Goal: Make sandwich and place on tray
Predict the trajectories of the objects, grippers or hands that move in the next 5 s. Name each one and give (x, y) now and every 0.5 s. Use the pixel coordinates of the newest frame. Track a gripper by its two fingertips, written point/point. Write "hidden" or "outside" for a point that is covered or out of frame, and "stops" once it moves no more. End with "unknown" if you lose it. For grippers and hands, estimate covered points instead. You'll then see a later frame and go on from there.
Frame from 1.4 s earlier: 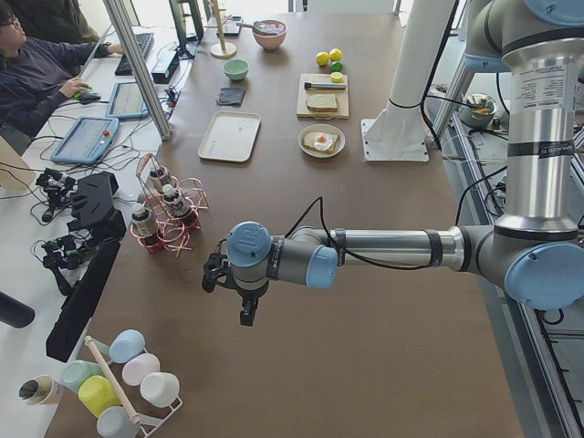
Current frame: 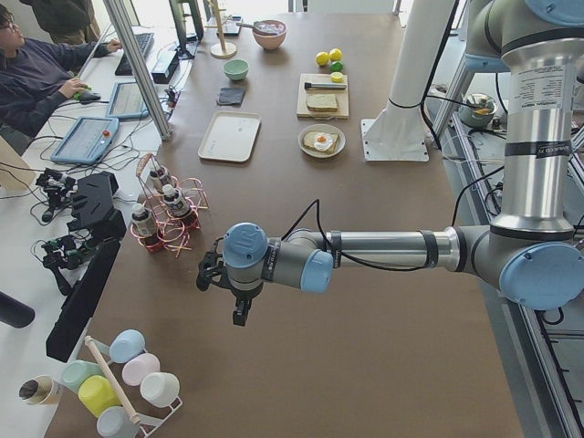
robot's left gripper: (243, 317)/(251, 285) (238, 311)/(249, 280) (232, 304)/(246, 274) (221, 277)/(235, 248) (217, 225)/(229, 199) (225, 183)/(236, 160) (242, 158)/(248, 136) (254, 147)/(260, 128) stops
robot's right gripper: (305, 13)/(304, 5) (303, 13)/(302, 5) (298, 11)/(297, 3) (288, 7)/outside (280, 11)/(277, 3) (278, 29)/(277, 22) (283, 51)/(285, 45) (299, 69)/(302, 64) (314, 82)/(316, 77) (323, 90)/(323, 84) (330, 95)/(330, 90)

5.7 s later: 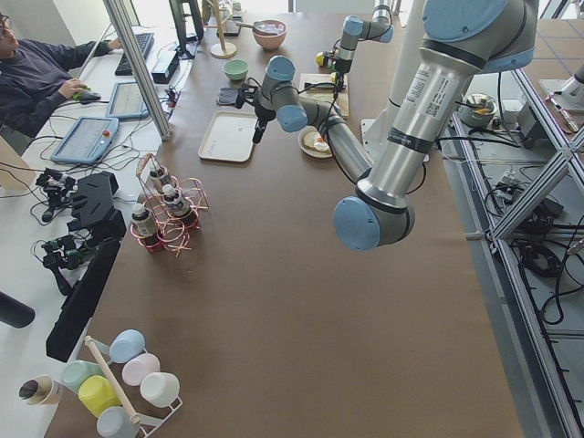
plain bread slice: (321, 102) (319, 99) (317, 95) (315, 94) (313, 101) (315, 119) (317, 136) (318, 137) (318, 137) hidden hidden
robot's left gripper: (255, 143)/(261, 124) (255, 143)/(261, 124) (255, 144)/(261, 125) (254, 144)/(261, 126) (253, 145)/(260, 126) (253, 146)/(260, 127) (253, 146)/(260, 127) (253, 145)/(260, 127) (253, 145)/(260, 127) (259, 145)/(265, 126) (283, 147)/(284, 128)
robot's right gripper: (332, 99)/(332, 95) (331, 98)/(331, 97) (327, 92)/(327, 91) (322, 86)/(322, 86) (320, 100)/(320, 100) (326, 118)/(326, 118) (331, 124)/(331, 124) (333, 126)/(333, 126) (320, 118)/(322, 113) (290, 86)/(293, 77) (265, 43)/(265, 34)

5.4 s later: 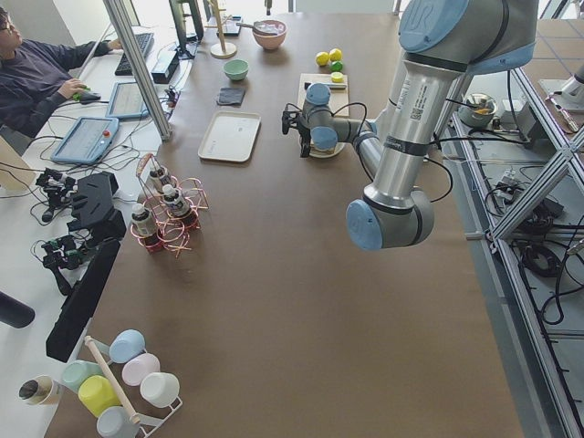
plain bread slice: hidden (318, 137) (318, 137) (313, 135) (298, 130) (273, 124) (243, 123) (227, 126) stops
round cream plate: (321, 141) (321, 141) (321, 141) (317, 139) (303, 133) (278, 128) (248, 128) (232, 131) stops
bread slice with fried egg: hidden (320, 141) (320, 141) (316, 140) (301, 134) (276, 129) (246, 128) (230, 131) stops
robot's left gripper: (301, 157)/(301, 138) (312, 168)/(312, 150) (316, 165)/(316, 154) (316, 160)/(316, 158) (308, 153)/(308, 153) (274, 142)/(274, 142) (240, 138)/(240, 137) (225, 141)/(226, 141) (221, 146)/(224, 140) (224, 153)/(232, 136) (240, 157)/(246, 138)
robot's right gripper: (267, 16)/(265, 8) (278, 3)/outside (278, 1)/outside (278, 1)/outside (278, 2)/outside (279, 2)/outside (279, 3)/outside (280, 5)/outside stops

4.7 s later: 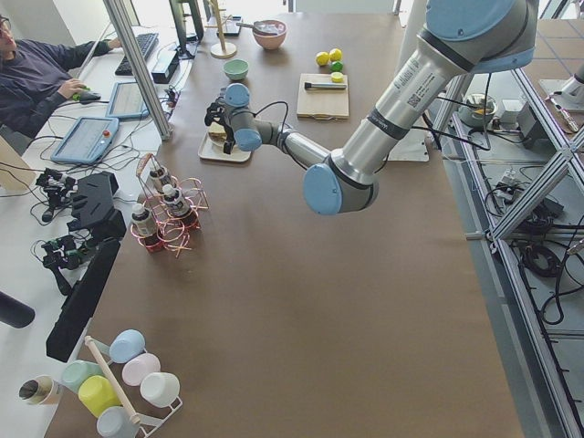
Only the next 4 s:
robot's left gripper: (230, 154)/(237, 136) (242, 167)/(249, 147) (228, 216)/(242, 193) (214, 269)/(232, 243) (232, 311)/(248, 280) (236, 315)/(251, 283) (240, 319)/(255, 286) (244, 321)/(258, 288) (246, 322)/(259, 289)

